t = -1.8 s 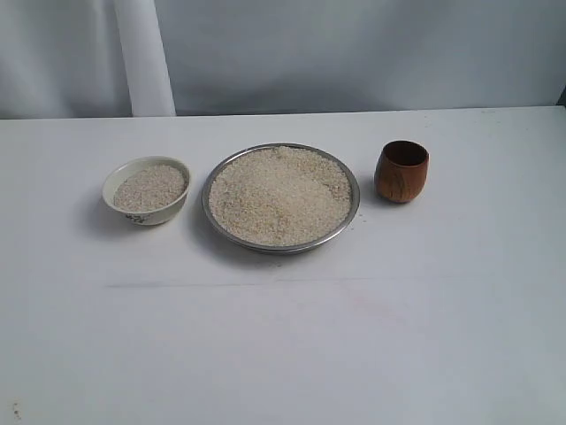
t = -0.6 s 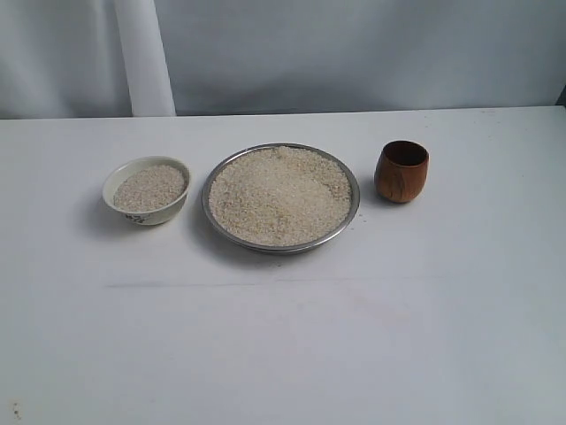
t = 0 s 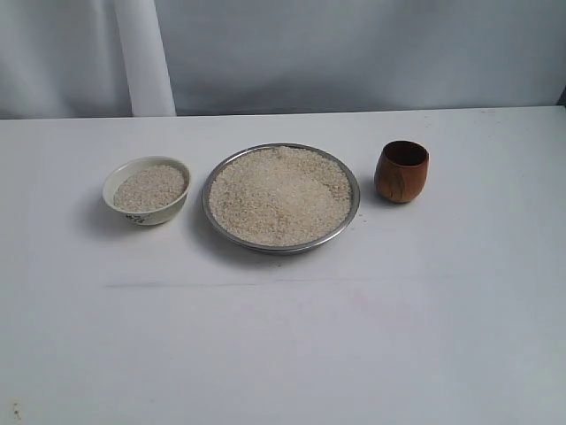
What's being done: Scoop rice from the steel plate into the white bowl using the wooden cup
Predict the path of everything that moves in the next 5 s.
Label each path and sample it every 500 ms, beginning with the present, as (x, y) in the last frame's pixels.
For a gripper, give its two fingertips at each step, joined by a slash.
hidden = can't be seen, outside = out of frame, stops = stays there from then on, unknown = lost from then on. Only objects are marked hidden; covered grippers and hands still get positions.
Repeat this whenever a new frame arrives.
robot's right gripper: outside outside outside (548, 42)/(548, 42) (456, 105)/(498, 93) (429, 114)/(497, 97) (389, 174)/(441, 145) (387, 179)/(438, 150) (375, 168)/(422, 140) (370, 168)/(415, 142) (374, 168)/(406, 148)

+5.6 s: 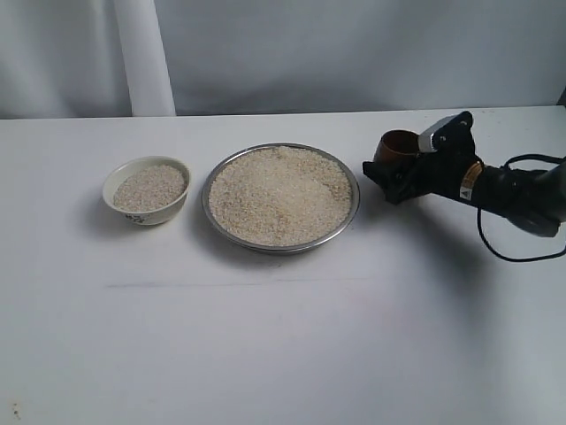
wooden cup: (398, 160) hidden hidden hidden hidden hidden (297, 184) (299, 186) (297, 182) (265, 152) (232, 122)
robot's right gripper: (365, 167)/(395, 146) (331, 95)/(345, 38) (350, 151)/(329, 104) (341, 192)/(320, 147) (325, 203)/(306, 160) (306, 211)/(290, 167) (293, 217)/(285, 170) (289, 213)/(300, 168) (276, 204)/(302, 167) (271, 173)/(303, 138) (240, 136)/(276, 100)

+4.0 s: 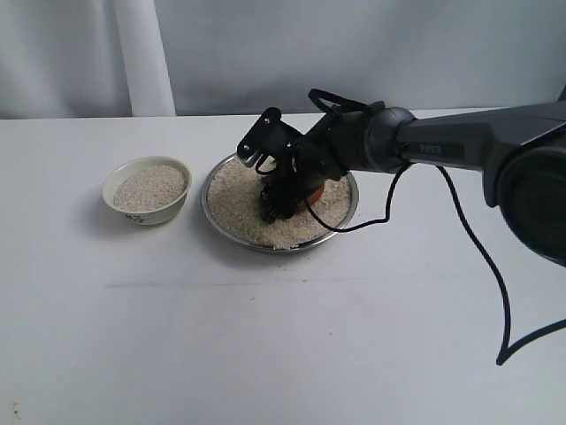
wooden cup: (297, 182) (265, 152) (232, 122) (197, 103) hidden hidden hidden hidden (165, 109) (163, 105) (158, 99)
robot's right gripper: (276, 204)/(302, 167) (271, 173)/(303, 138) (240, 136)/(276, 100) (174, 117)/(203, 71) (178, 145)/(193, 97) (176, 156)/(173, 105) (191, 163)/(171, 116) (172, 153)/(139, 110) (176, 138)/(135, 101) (174, 122)/(130, 84) (165, 111)/(117, 78)

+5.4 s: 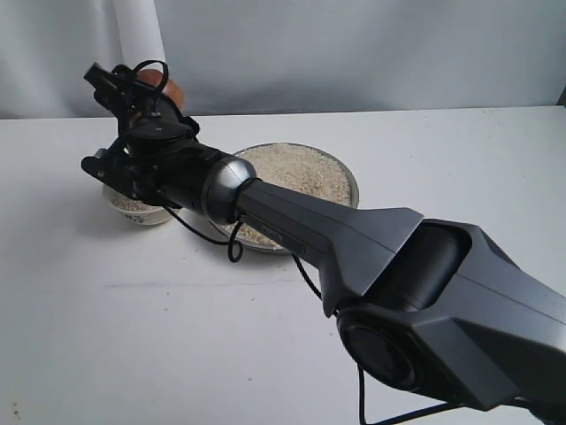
wooden cup: (157, 97) hidden hidden (333, 147) (318, 167) (310, 180) hidden (290, 178) (289, 182) stops
robot's right gripper: (166, 112)/(119, 77) (178, 114)/(174, 56) (308, 143)/(312, 93) (343, 176)/(330, 133) (337, 186)/(322, 144) (311, 198)/(294, 157) (301, 205)/(289, 162) (293, 211)/(285, 167) (281, 215)/(286, 171) (268, 215)/(285, 178) (264, 212)/(285, 177)

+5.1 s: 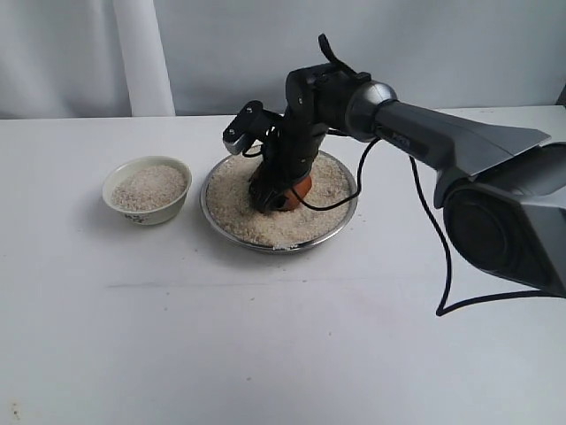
wooden cup: (286, 184) (276, 165) (252, 148) (234, 143) (202, 166) hidden hidden hidden (181, 131) (181, 127) (173, 121)
robot's right gripper: (262, 210)/(284, 177) (252, 185)/(277, 152) (228, 167)/(255, 135) (208, 163)/(236, 129) (177, 190)/(198, 148) (160, 163)/(175, 113) (182, 155)/(188, 104) (176, 159)/(159, 109) (183, 146)/(161, 98) (189, 147)/(159, 105) (185, 132)/(148, 94)

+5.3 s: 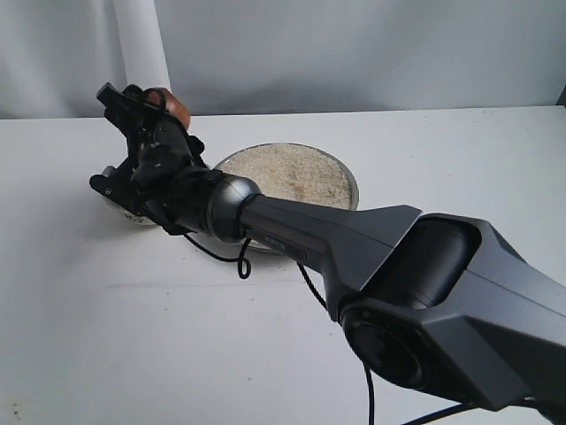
wooden cup: (163, 116) (163, 120) (163, 124) (160, 121) (179, 98) hidden hidden (306, 126) (310, 141) (316, 136) (318, 121)
robot's right gripper: (173, 127)/(130, 92) (158, 92)/(115, 50) (163, 141)/(141, 90) (140, 153)/(139, 95) (159, 132)/(164, 69) (237, 147)/(251, 87) (253, 147)/(276, 89) (253, 167)/(274, 111) (302, 179)/(317, 126) (283, 176)/(305, 127) (350, 172)/(364, 120)

